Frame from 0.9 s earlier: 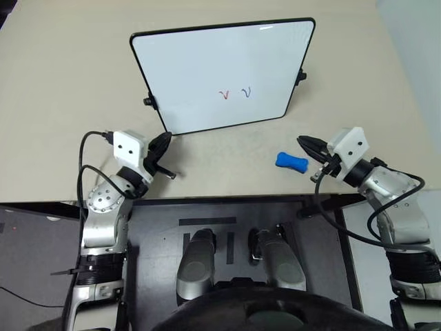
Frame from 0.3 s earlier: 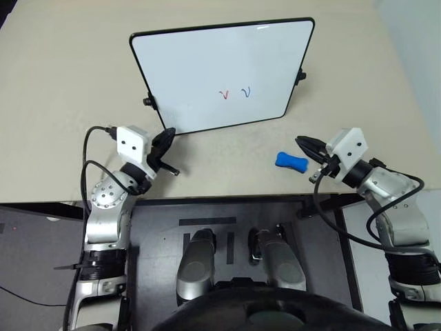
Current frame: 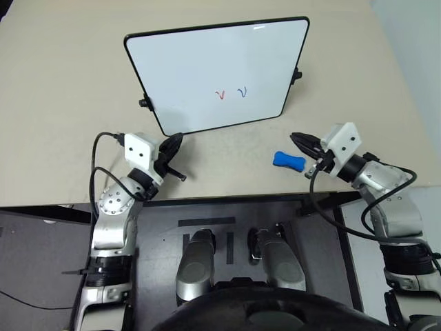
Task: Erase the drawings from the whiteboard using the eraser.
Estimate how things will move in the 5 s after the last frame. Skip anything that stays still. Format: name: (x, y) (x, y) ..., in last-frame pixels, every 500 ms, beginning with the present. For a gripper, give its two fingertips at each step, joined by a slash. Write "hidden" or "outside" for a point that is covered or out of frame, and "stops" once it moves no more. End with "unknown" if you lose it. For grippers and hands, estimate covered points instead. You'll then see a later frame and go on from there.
blue bone-shaped eraser: (289, 161) (291, 162) (291, 162) (290, 162) (290, 161) (269, 128) (252, 95) (249, 99) (247, 91) (242, 92) (224, 97)
left gripper: (181, 132)/(183, 134) (182, 136)/(184, 138) (192, 139)/(194, 141) (191, 139)/(193, 141) (190, 139)/(192, 141) (191, 135)/(193, 137) (193, 133)/(195, 135) (191, 135)/(193, 137) (192, 135)/(194, 137) (193, 135)/(195, 137) (195, 133)/(197, 135)
right gripper: (290, 136)/(292, 133) (286, 154)/(290, 146) (284, 173)/(293, 157) (283, 169)/(290, 158) (283, 165)/(287, 160) (263, 133)/(266, 128) (247, 101)/(250, 97) (245, 104)/(247, 100) (242, 98)/(245, 93) (237, 99)/(240, 94) (219, 104)/(222, 99)

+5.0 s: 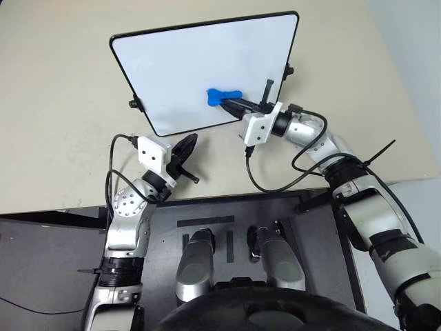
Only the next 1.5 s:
blue bone-shaped eraser: (224, 97) (222, 107) (224, 86) (255, 111)
right gripper: (219, 104)/(222, 99) (217, 113)/(220, 108) (219, 93)/(222, 88) (250, 118)/(252, 114)

